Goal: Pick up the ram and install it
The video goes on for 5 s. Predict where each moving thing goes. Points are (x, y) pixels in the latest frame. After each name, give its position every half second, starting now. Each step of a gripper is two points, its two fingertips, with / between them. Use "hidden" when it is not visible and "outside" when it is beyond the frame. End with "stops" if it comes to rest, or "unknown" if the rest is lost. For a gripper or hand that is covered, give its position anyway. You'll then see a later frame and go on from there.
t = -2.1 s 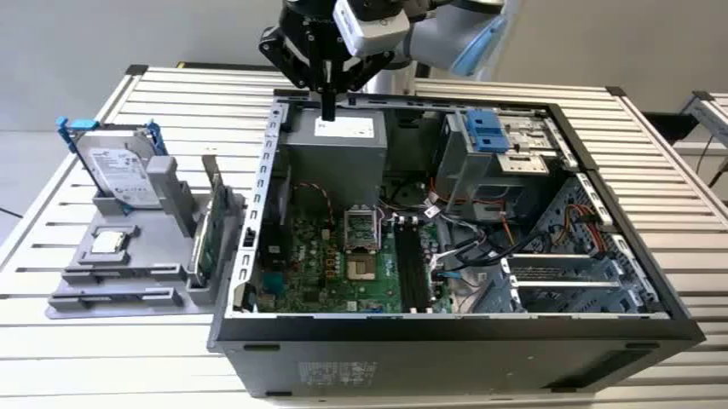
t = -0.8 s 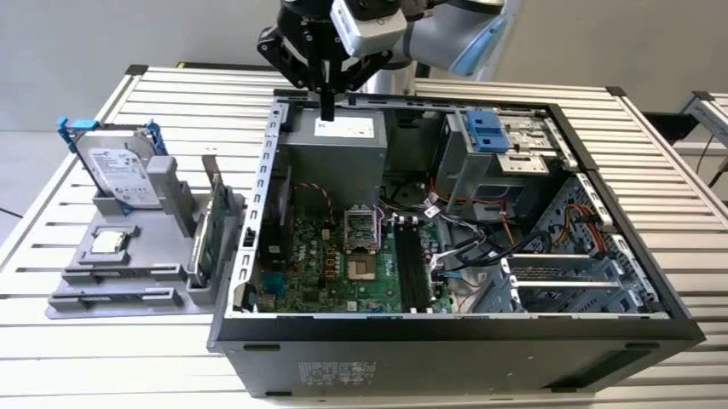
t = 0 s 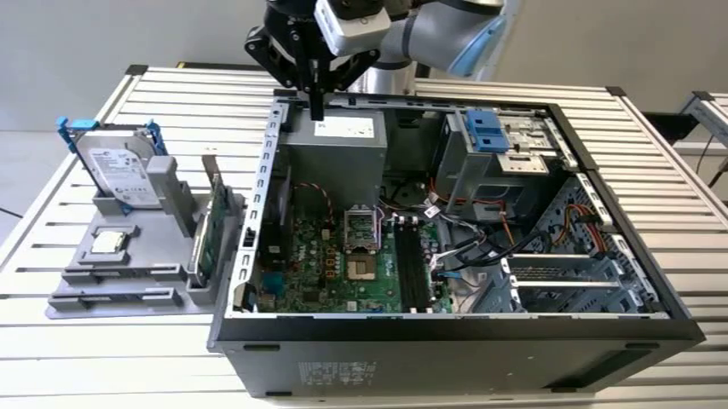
gripper: (318, 114)/(318, 114) (310, 114)/(310, 114) (302, 114)/(302, 114) (291, 114)/(291, 114) (280, 113)/(280, 113) (268, 113)/(268, 113) (256, 113)/(256, 113) (243, 112)/(243, 112) (232, 112)/(232, 112) (221, 112)/(221, 112) (212, 111)/(212, 111)

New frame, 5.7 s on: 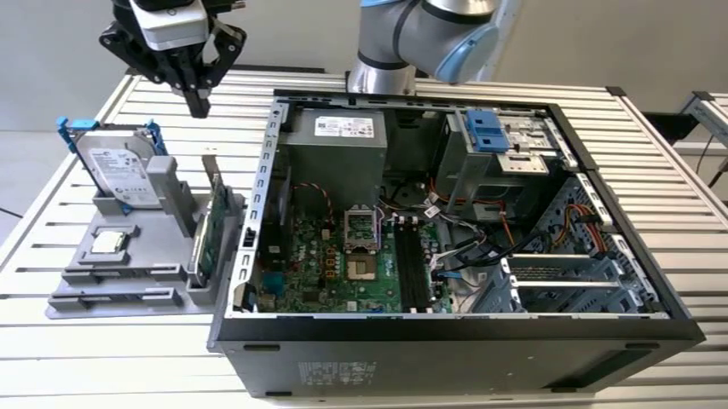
gripper: (201, 111)/(201, 111) (193, 111)/(193, 111) (185, 111)/(185, 111) (175, 111)/(175, 111) (164, 110)/(164, 110) (152, 110)/(152, 110) (141, 110)/(141, 110) (129, 110)/(129, 110) (117, 109)/(117, 109) (107, 109)/(107, 109) (98, 109)/(98, 109)

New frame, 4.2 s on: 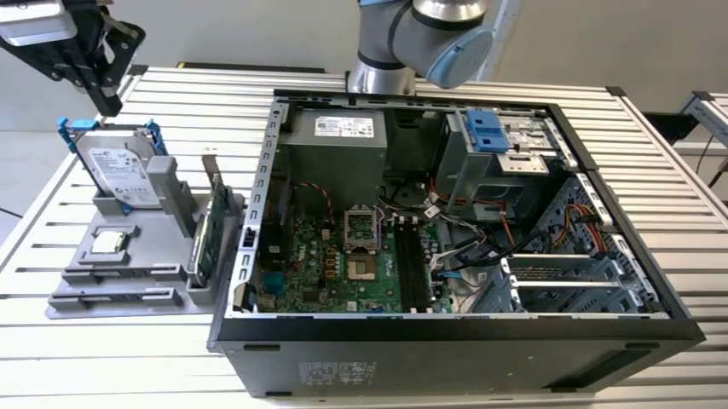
gripper: (113, 109)/(113, 109) (103, 109)/(103, 109) (95, 109)/(95, 109) (88, 109)/(88, 109) (88, 109)/(88, 109) (86, 110)/(86, 110) (84, 114)/(84, 114) (81, 118)/(81, 118) (77, 122)/(77, 122) stops

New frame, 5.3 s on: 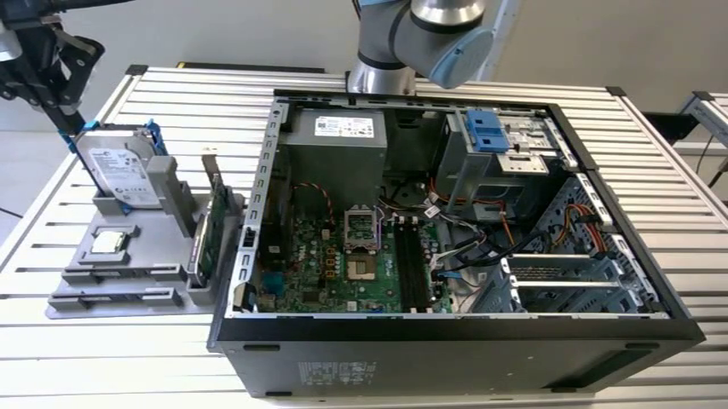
gripper: (73, 128)/(73, 128) (70, 132)/(70, 132) (67, 137)/(67, 137) (64, 142)/(64, 142) (61, 146)/(61, 146) (58, 150)/(58, 150) (54, 155)/(54, 155) (50, 161)/(50, 161) (46, 167)/(46, 167) (42, 173)/(42, 173) (39, 176)/(39, 176)

